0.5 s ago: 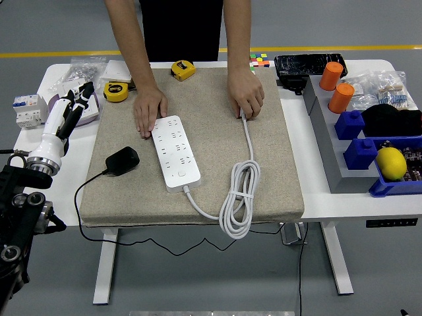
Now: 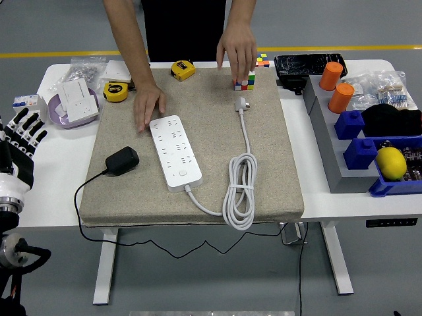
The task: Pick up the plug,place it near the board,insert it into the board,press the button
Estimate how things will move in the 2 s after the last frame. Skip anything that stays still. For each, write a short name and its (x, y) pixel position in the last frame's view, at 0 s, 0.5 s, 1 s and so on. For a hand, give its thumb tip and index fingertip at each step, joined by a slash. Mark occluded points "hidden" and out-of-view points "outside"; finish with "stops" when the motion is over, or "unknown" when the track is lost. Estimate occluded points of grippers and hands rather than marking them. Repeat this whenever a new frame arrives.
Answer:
human hand on the left: (162, 113)/(146, 125) (160, 14)/(163, 26) outside outside outside
left black and white robot hand: (0, 118)/(26, 110) (19, 122)/(40, 125) (29, 122)/(42, 125) (34, 124)/(43, 126) (35, 126)/(44, 128)

